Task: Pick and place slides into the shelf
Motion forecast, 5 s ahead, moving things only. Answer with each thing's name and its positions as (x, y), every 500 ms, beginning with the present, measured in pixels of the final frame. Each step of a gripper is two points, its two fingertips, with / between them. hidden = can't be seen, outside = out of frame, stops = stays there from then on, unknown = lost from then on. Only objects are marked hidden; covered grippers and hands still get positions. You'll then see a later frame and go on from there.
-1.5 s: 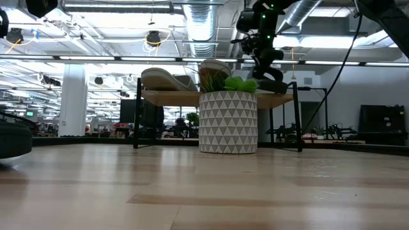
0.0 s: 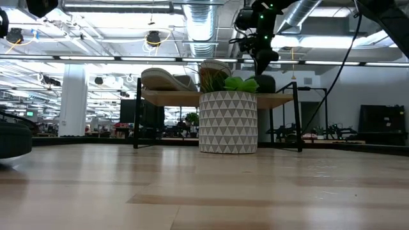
robot's left gripper: outside outside outside outside outside outside outside outside outside (67, 22)/(67, 22) (38, 9)/(38, 9)
robot's right gripper: (257, 76)/(256, 75) (251, 68)/(251, 68) (244, 23)/(244, 23) outside outside outside outside outside outside outside outside

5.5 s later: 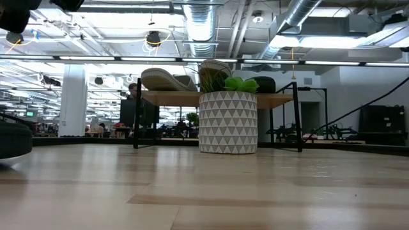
robot's left gripper: (17, 15)/(17, 15) outside outside outside outside outside outside outside outside outside outside
robot's right gripper: outside outside outside outside (328, 8)/(328, 8) outside outside outside outside outside outside

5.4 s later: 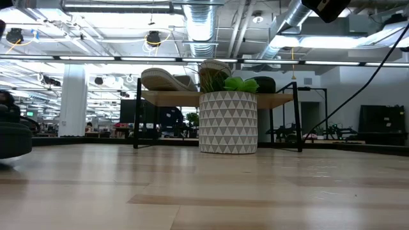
black slide sandal: (8, 137) (8, 137) (9, 137) (9, 137) (9, 137) (9, 136) (9, 138) (11, 141) (19, 139) (50, 141) (74, 105)
robot's left gripper: outside outside outside outside outside outside outside outside outside outside (18, 43)/(18, 43)
robot's right gripper: outside outside outside outside outside outside outside outside outside outside outside/(319, 12)

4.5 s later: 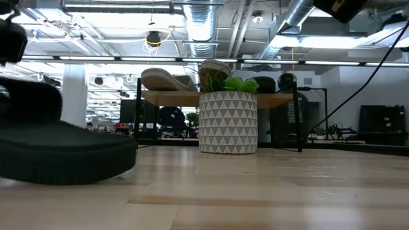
black slide sandal: (50, 141) (74, 105) (97, 70) (112, 47) (106, 37) (97, 33) (105, 33) (113, 22) (114, 18) (148, 10) (225, 2)
robot's left gripper: outside (18, 43)/(18, 43) (61, 14)/(61, 14) outside outside outside outside outside outside outside outside
robot's right gripper: outside outside/(319, 12) outside/(316, 29) (315, 18)/(301, 52) outside/(226, 35) outside/(177, 50) (153, 3)/(155, 54) (157, 15)/(157, 24) (157, 22)/(157, 32) (161, 13)/(162, 20) outside

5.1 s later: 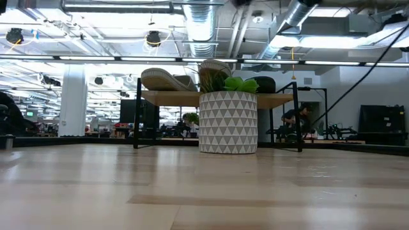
black slide sandal: (242, 1) (255, 31) (247, 60) (239, 70) (234, 72) stops
beige slide sandal: (215, 75) (215, 75) (215, 75) (208, 76) (198, 76) stops
robot's right gripper: outside (261, 33)/(263, 35) (255, 60)/(256, 63) (245, 67)/(247, 69) (237, 66)/(241, 71) (233, 58)/(246, 74) (243, 53)/(256, 69) (257, 26)/(261, 31) (270, 19)/(270, 19) (276, 25)/(276, 25) (272, 24)/(272, 24)

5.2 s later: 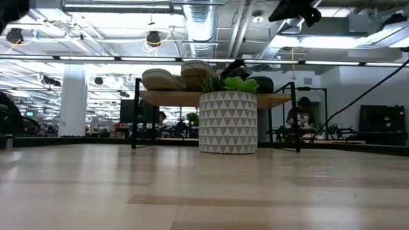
robot's left gripper: outside outside outside (175, 16)/(175, 16) (173, 61)/(173, 61) (177, 73)/(177, 73) (173, 78)/(173, 78) (176, 82)/(176, 82) (173, 89)/(173, 89) (162, 92)/(162, 92) (157, 93)/(157, 93)
robot's right gripper: (269, 20)/(269, 20) (264, 12)/(264, 12) (265, 12)/(265, 12) (269, 20)/(269, 20) (282, 37)/(282, 37) (293, 48)/(293, 48) stops

